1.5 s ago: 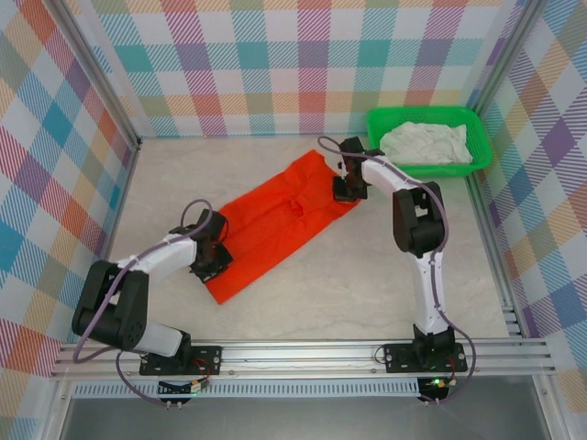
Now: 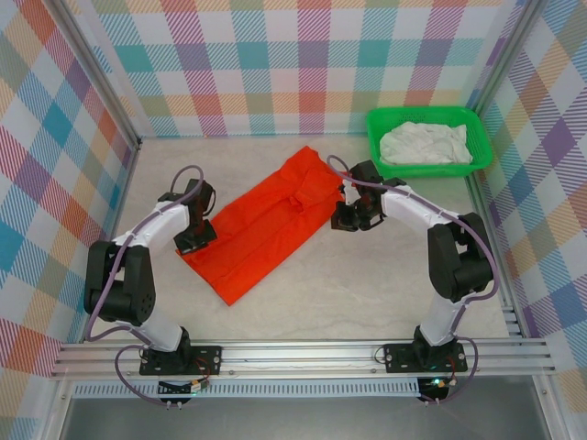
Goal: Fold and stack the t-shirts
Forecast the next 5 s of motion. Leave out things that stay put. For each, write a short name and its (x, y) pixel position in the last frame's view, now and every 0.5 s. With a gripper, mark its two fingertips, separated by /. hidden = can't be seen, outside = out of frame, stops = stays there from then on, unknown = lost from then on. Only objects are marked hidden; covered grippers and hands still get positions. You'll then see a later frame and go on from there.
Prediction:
red t-shirt: (266, 225) (266, 225) (266, 225) (267, 226) (271, 226) (276, 226) (281, 226) (287, 226) stops
robot's left gripper: (198, 248)/(198, 248) (207, 255)/(207, 255) (181, 236)/(181, 236) (200, 258)/(200, 258) (203, 270)/(203, 270) (222, 280)/(222, 280) (258, 291)/(259, 291) (263, 262)/(269, 260) (238, 277)/(240, 276) (250, 286)/(252, 286) (255, 290)/(257, 290)
robot's right gripper: (333, 228)/(334, 228) (332, 231)/(333, 231) (329, 231)/(331, 232) (318, 233)/(319, 233) (304, 214)/(307, 215) (314, 208)/(317, 209) (313, 192)/(317, 193) (316, 186)/(321, 187) (319, 234)/(323, 236) (321, 234)/(325, 235) (325, 232)/(329, 232)

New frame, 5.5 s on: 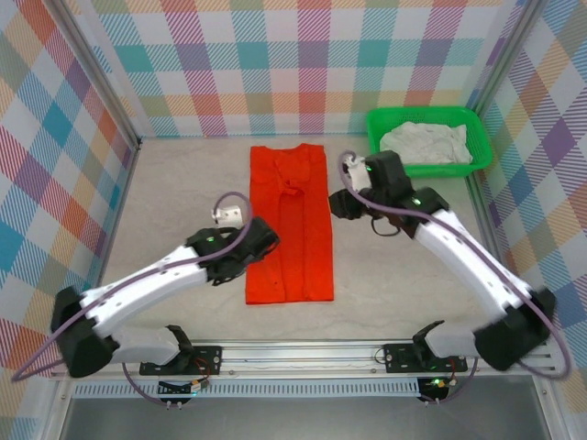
red t-shirt: (289, 226) (289, 226) (289, 226) (289, 228) (291, 235) (291, 235) (291, 235) (290, 235) (289, 230) (289, 221) (292, 212)
robot's left gripper: (222, 247)/(251, 241) (184, 232)/(223, 228) (193, 229)/(231, 229) (203, 220)/(241, 226) (228, 222)/(247, 249) (230, 291)/(231, 313) (251, 300)/(250, 320) (253, 302)/(252, 320) (255, 306)/(255, 306) (252, 281)/(252, 281) (257, 236)/(257, 236)
robot's right gripper: (332, 201)/(343, 198) (326, 248)/(340, 229) (332, 311)/(332, 288) (325, 306)/(325, 293) (325, 303)/(325, 302) (325, 302)/(325, 302) (324, 302)/(324, 302) (324, 302)/(324, 301) (324, 297)/(324, 297) (322, 285)/(322, 285) (323, 248)/(323, 248)

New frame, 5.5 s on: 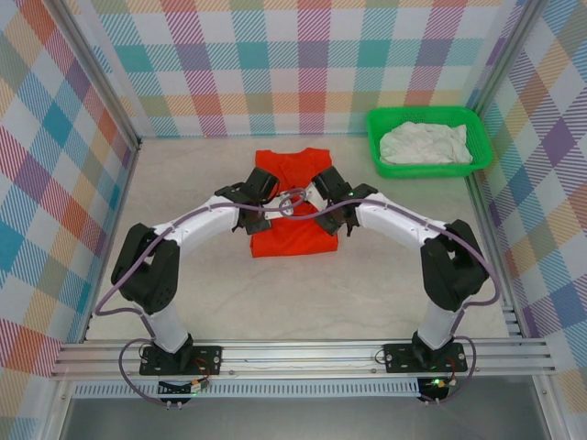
robot's left gripper: (259, 215)/(259, 215) (262, 209)/(262, 209) (256, 204)/(258, 209) (245, 168)/(252, 174) (205, 154)/(229, 163) (217, 165)/(238, 177) (227, 175)/(244, 192) (239, 216)/(244, 237) (260, 249)/(259, 266) (263, 242)/(262, 257) (258, 236)/(258, 252)
robot's right gripper: (328, 217)/(328, 217) (326, 212)/(326, 212) (324, 209)/(330, 203) (325, 193)/(337, 184) (335, 237)/(340, 220) (331, 256)/(332, 241) (327, 253)/(327, 240) (325, 242)/(326, 240) stops

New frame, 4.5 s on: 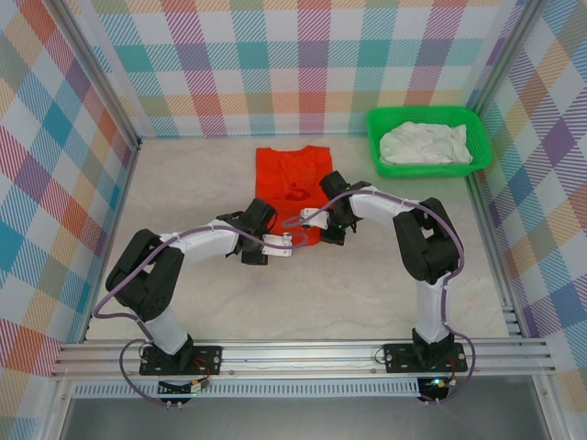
red t-shirt: (293, 198) (293, 198) (295, 197) (298, 196) (290, 208) (289, 224) (288, 233) (290, 230) (290, 227) (287, 228) (288, 232)
robot's left gripper: (263, 242)/(262, 257) (258, 236)/(258, 252) (259, 248)/(258, 256) (263, 241)/(263, 241) (253, 239)/(253, 239) (249, 257)/(249, 257) (247, 260)/(247, 261) (247, 229)/(247, 230) (247, 215)/(247, 216) (245, 217)/(245, 217) (244, 224)/(244, 224)
robot's right gripper: (323, 240)/(323, 240) (323, 240)/(323, 239) (323, 240)/(323, 239) (323, 240)/(323, 239) (323, 251)/(324, 250) (326, 267)/(326, 266) (330, 255)/(330, 255) (326, 218)/(327, 217) (319, 199)/(319, 199) (326, 235)/(326, 235) (325, 245)/(325, 245)

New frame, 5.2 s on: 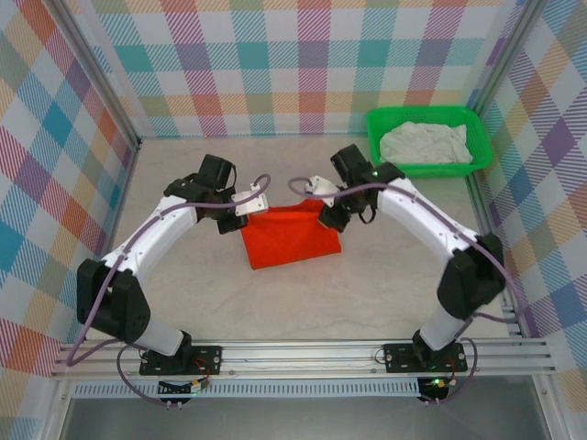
red t-shirt: (290, 234) (293, 224) (294, 221) (294, 220) (294, 218) (297, 211) (299, 204) (298, 177) (296, 165) stops
robot's left gripper: (245, 217)/(245, 217) (249, 205)/(249, 205) (252, 193)/(255, 199) (234, 180)/(240, 185) (221, 178)/(223, 178) (248, 228)/(248, 228) (272, 223)/(272, 223) (271, 188)/(271, 188) (265, 177)/(275, 178) (234, 104)/(268, 107) (171, 183)/(210, 182)
robot's right gripper: (323, 220)/(323, 220) (320, 196)/(320, 196) (320, 194)/(326, 188) (326, 182)/(338, 175) (331, 214)/(343, 212) (329, 224)/(335, 223) (328, 222)/(332, 222) (329, 187)/(333, 187) (325, 178)/(331, 179) (329, 140)/(349, 140) (350, 203)/(377, 201)

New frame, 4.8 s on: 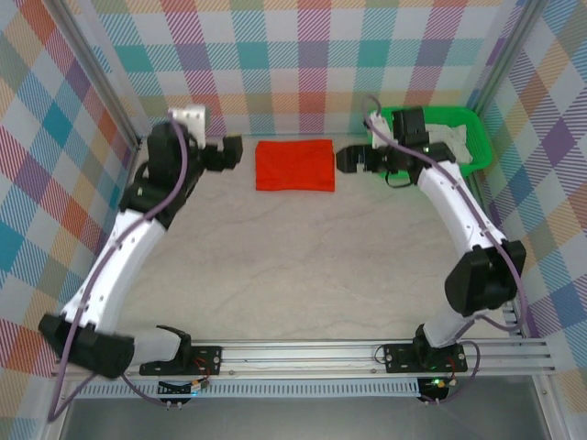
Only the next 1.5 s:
robot's left gripper: (194, 134)/(233, 136) (171, 220)/(207, 217) (188, 222)/(220, 222) (187, 215)/(218, 213)
robot's right gripper: (339, 160)/(366, 158) (362, 222)/(392, 217) (376, 230)/(407, 226) (384, 216)/(413, 214)

